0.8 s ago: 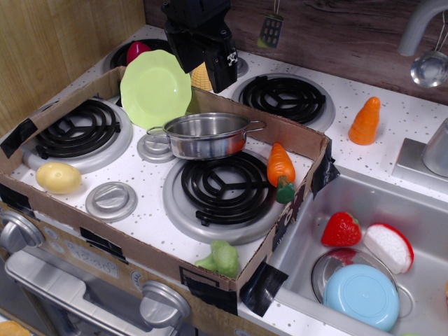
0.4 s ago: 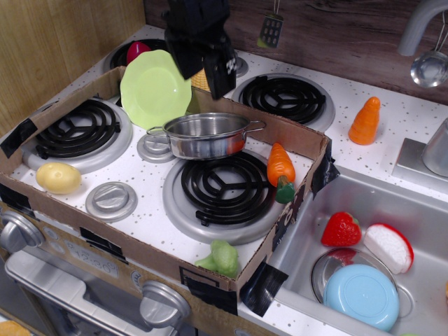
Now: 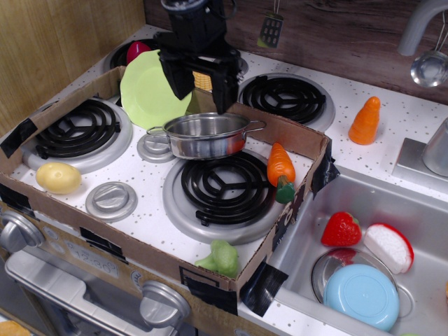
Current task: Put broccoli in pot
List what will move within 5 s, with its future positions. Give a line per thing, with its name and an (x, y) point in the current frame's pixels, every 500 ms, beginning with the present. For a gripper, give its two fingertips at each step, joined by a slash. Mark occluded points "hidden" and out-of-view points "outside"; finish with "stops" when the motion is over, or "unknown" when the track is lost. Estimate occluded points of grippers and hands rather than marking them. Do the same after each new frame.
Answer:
black robot gripper: (181, 99)/(222, 113) (188, 107)/(240, 125) (195, 116)/(258, 136) (188, 162)/(250, 179) (162, 205)/(228, 223) (167, 220)/(231, 234) (171, 235)/(233, 246) (179, 250)/(239, 259) (187, 256)/(245, 265) (198, 258)/(244, 266) (205, 250)/(241, 257)

